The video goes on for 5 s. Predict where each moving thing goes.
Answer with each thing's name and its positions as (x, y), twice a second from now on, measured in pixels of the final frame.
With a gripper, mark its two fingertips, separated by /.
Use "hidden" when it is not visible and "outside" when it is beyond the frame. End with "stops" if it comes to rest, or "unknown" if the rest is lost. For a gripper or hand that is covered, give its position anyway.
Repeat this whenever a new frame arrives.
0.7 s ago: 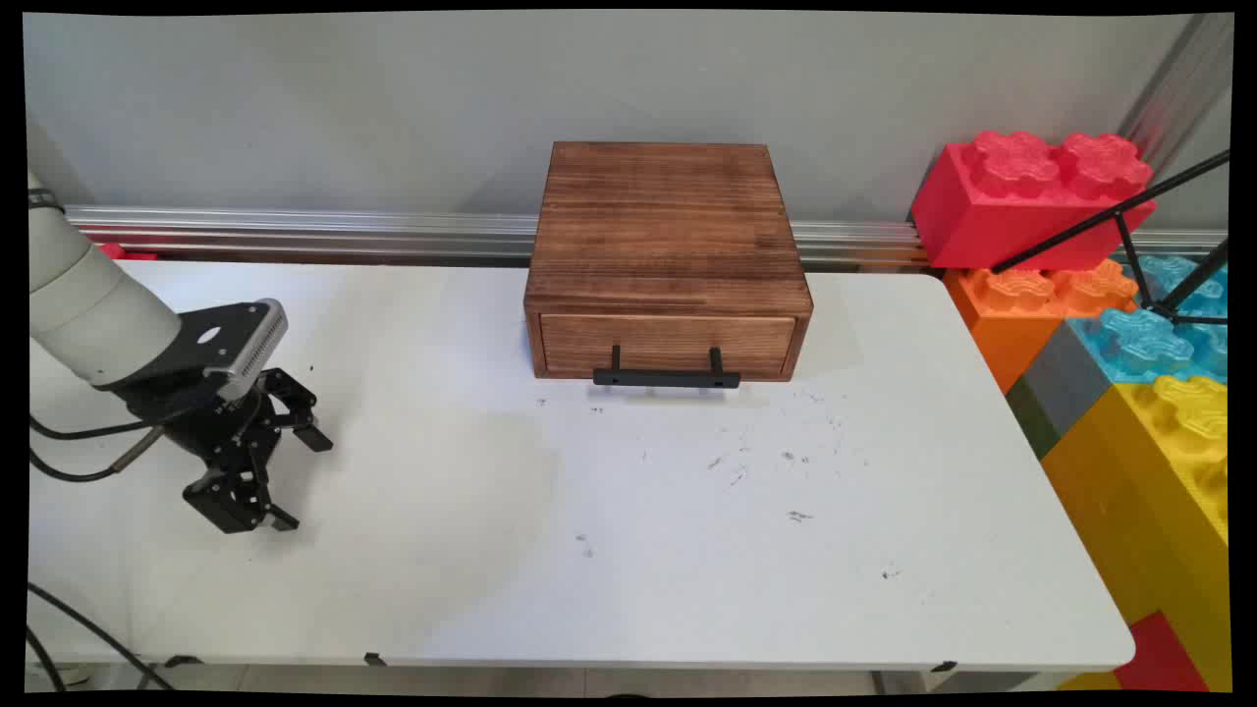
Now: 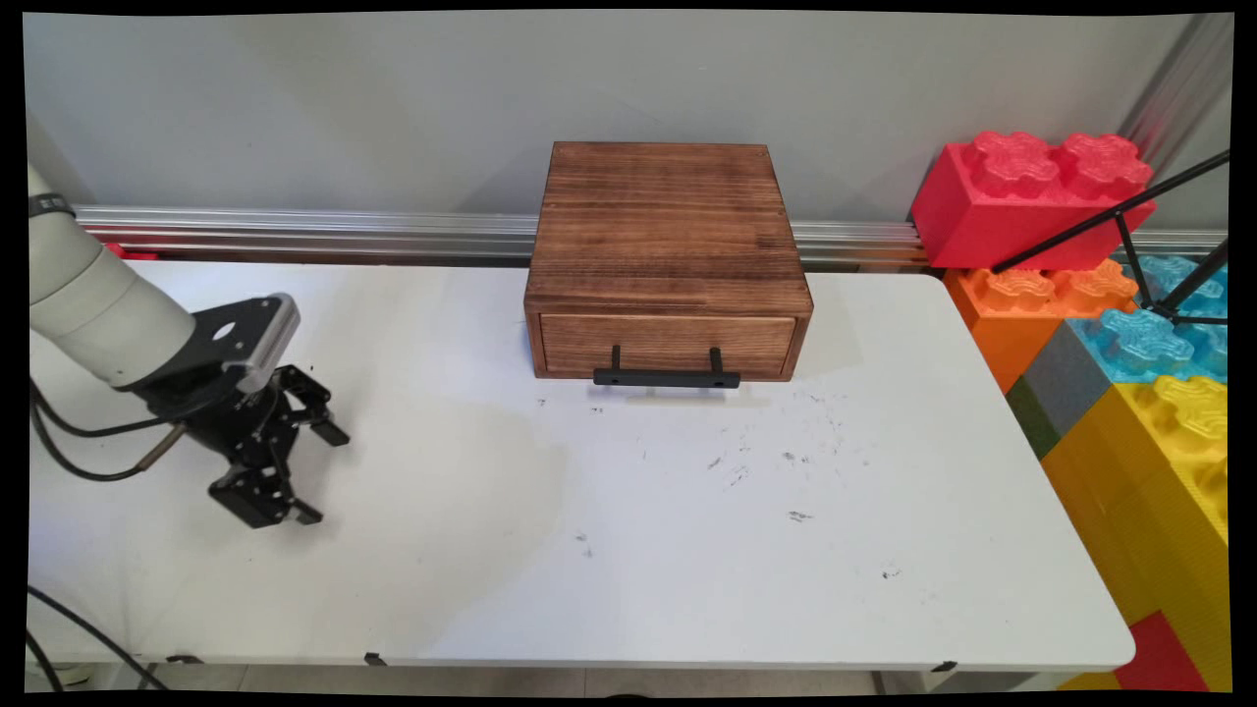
black two-finger gripper: (344, 440)/(316, 518) (398, 405)/(385, 478) (452, 370)/(454, 437) (524, 341)/(532, 408) (592, 317)/(600, 385) (628, 306)/(628, 374) (639, 313)/(641, 383) (642, 326)/(647, 396) (649, 342)/(655, 410) (655, 355)/(661, 423) (658, 365)/(665, 435)

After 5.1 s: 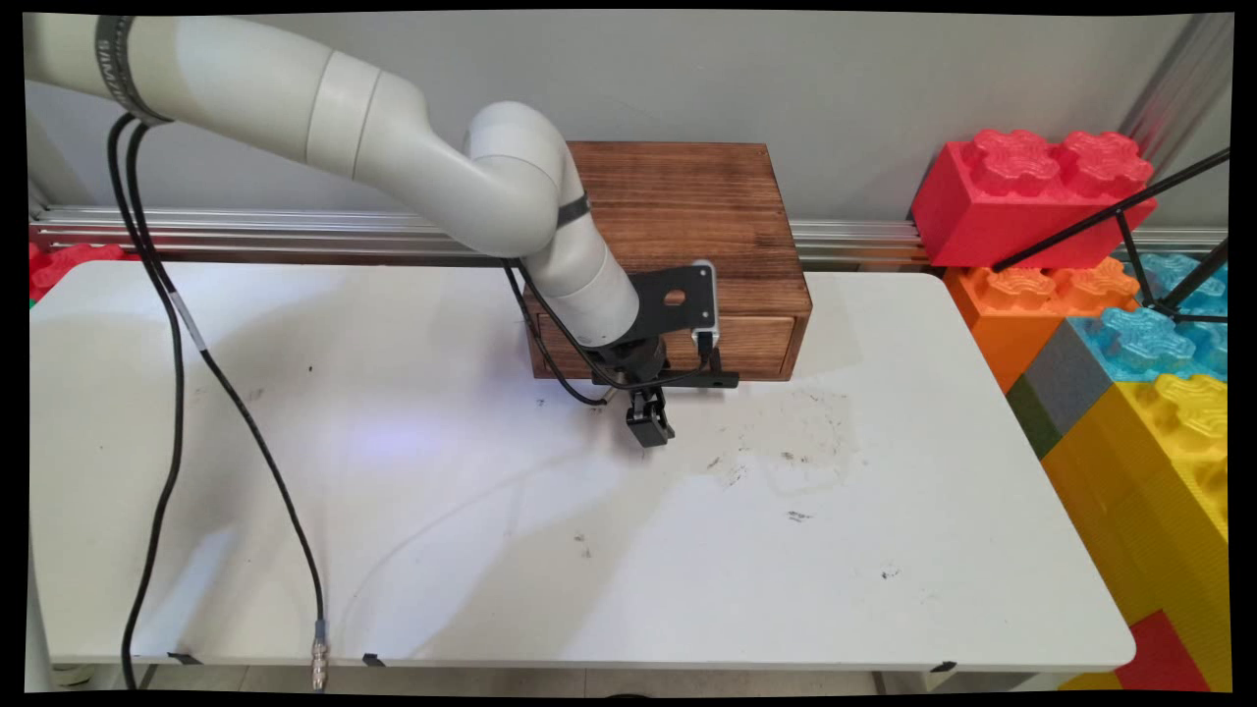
wooden drawer with black handle: (664, 269) (664, 269) (664, 279) (665, 298) (667, 321) (668, 339) (669, 357) (671, 371) (673, 384) (674, 398) (674, 410)
blue snack packet: hidden hidden hidden (668, 320) (669, 335) (670, 352) (670, 369) (670, 381) (671, 392) (672, 403) (672, 414)
black two-finger gripper: (658, 365)/(666, 436) (659, 371)/(666, 443) (663, 386)/(671, 461) (664, 411)/(670, 489) (660, 440)/(665, 522) (671, 464)/(680, 550) (679, 488)/(692, 576) (674, 505)/(688, 593) (667, 522)/(680, 612) (660, 539)/(671, 632) (654, 556)/(664, 650)

